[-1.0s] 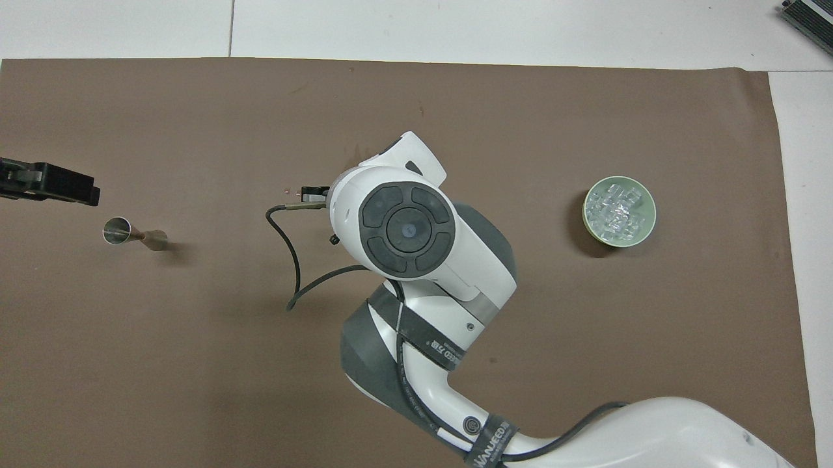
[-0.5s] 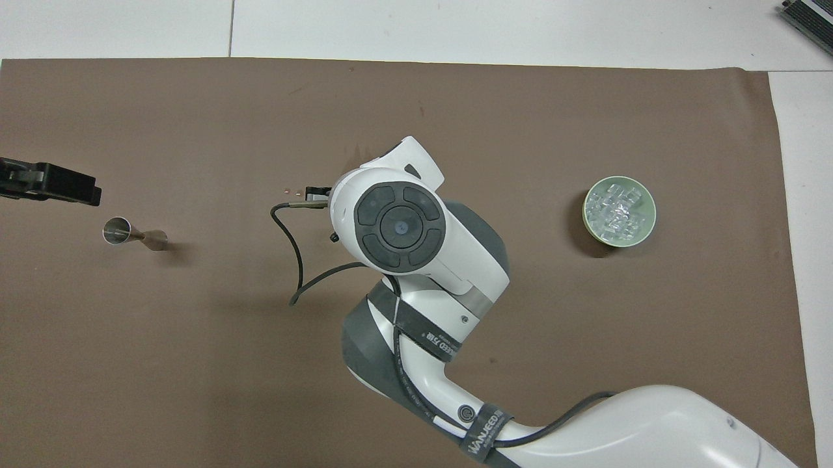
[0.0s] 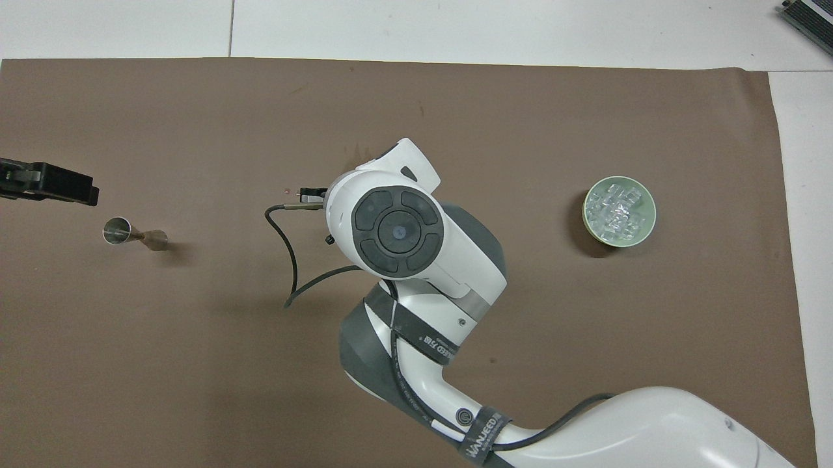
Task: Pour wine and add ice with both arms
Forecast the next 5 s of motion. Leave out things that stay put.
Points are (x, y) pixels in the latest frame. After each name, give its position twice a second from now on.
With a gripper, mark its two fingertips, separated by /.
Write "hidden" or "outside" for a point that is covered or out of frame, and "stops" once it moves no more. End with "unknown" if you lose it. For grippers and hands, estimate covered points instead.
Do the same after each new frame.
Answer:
robot's left gripper: (91, 195)/(17, 190) (87, 194)/(12, 190) (88, 195)/(14, 190) (90, 195)/(16, 191) (71, 194)/outside (64, 195)/outside (66, 194)/outside stops
robot's right gripper: (351, 197)/(338, 196) (354, 197)/(335, 196) (358, 194)/(322, 192) (392, 165)/(327, 157) (514, 124)/(450, 113) (633, 125)/(565, 110) (742, 160)/(664, 147) (815, 215)/(733, 203) (819, 238)/(742, 225) (823, 251)/(748, 238) (818, 246)/(743, 235)

